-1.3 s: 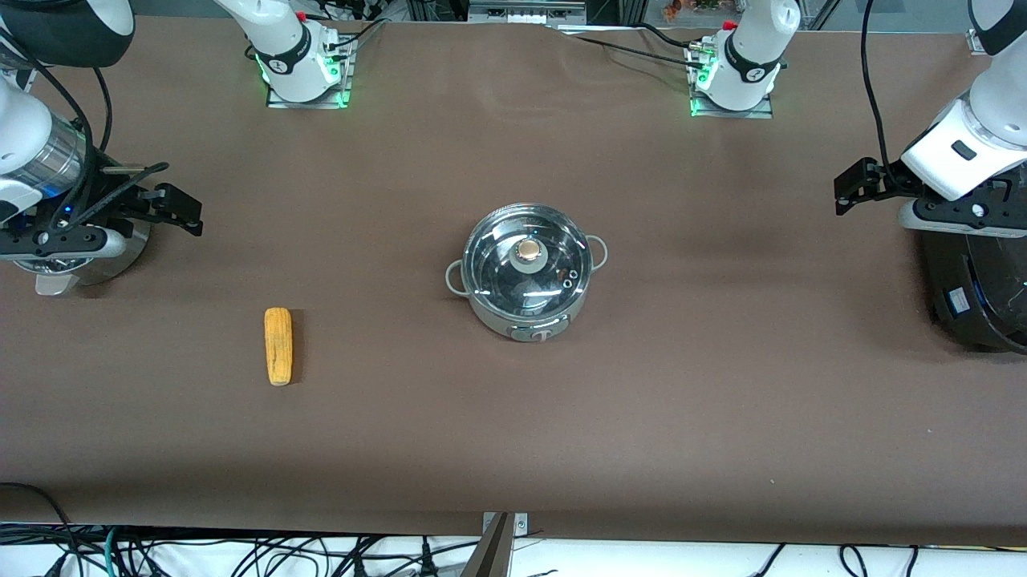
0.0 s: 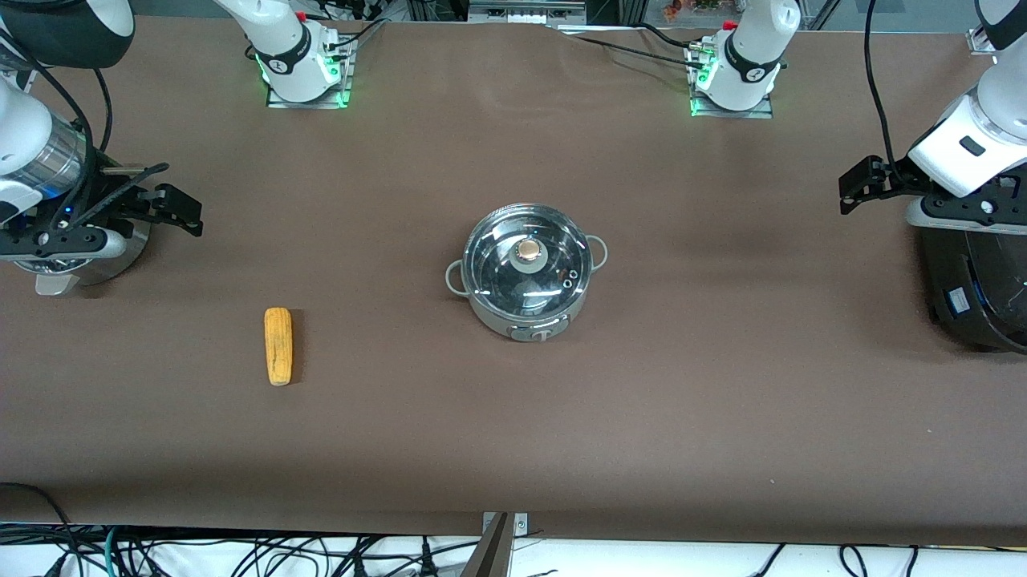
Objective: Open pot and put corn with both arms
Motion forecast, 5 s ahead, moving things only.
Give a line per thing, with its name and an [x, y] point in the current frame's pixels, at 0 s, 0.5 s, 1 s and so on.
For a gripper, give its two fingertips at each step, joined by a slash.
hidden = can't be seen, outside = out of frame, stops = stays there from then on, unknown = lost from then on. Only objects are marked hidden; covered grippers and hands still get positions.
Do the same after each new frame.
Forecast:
yellow corn cob: [279, 346] [279, 346] [279, 346] [279, 346] [279, 346] [279, 346] [279, 346] [280, 346] [301, 335] [361, 302] [422, 268]
glass pot lid with knob: [526, 260] [526, 260] [526, 260] [526, 260] [526, 260] [526, 260] [526, 260] [526, 260] [554, 259] [636, 255] [719, 252]
robot's left gripper: [845, 208]/[913, 214] [845, 208]/[913, 214] [845, 208]/[913, 214] [844, 208]/[912, 214] [757, 203]/[820, 217] [592, 233]/[648, 238] [507, 243]/[556, 245] [507, 249]/[555, 251] [514, 255]/[541, 257] [537, 240]/[564, 240] [659, 235]/[691, 237]
robot's right gripper: [134, 232]/[197, 231] [134, 232]/[197, 231] [134, 232]/[197, 231] [133, 232]/[196, 231] [158, 250]/[218, 248] [233, 315]/[281, 311] [265, 331]/[307, 322] [255, 338]/[295, 327] [275, 339]/[294, 333] [281, 324]/[299, 318] [397, 264]/[399, 263]

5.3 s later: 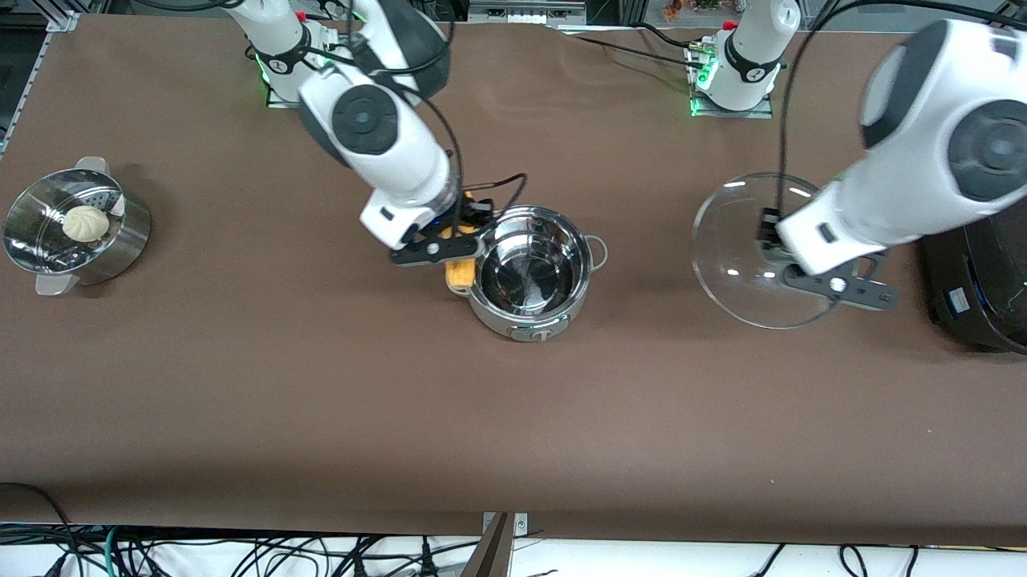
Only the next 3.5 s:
yellow corn cob: [461, 247] [510, 255] [524, 265] [530, 267] [537, 265] [544, 263] stops
glass pot lid with knob: [772, 250] [788, 290] [747, 305] [735, 303] stops
robot's left gripper: [771, 243]/[803, 251] [792, 291]/[819, 301] [739, 298]/[762, 306] [747, 289]/[792, 305] [801, 207]/[863, 222] [836, 215]/[906, 223] [842, 218]/[913, 223] [851, 217]/[919, 219]
robot's right gripper: [465, 232]/[468, 231] [514, 235]/[517, 235] [519, 247]/[523, 247] [512, 255]/[531, 252] [487, 254]/[533, 249] [352, 281]/[409, 287] [183, 262]/[241, 272] [111, 225]/[174, 219]

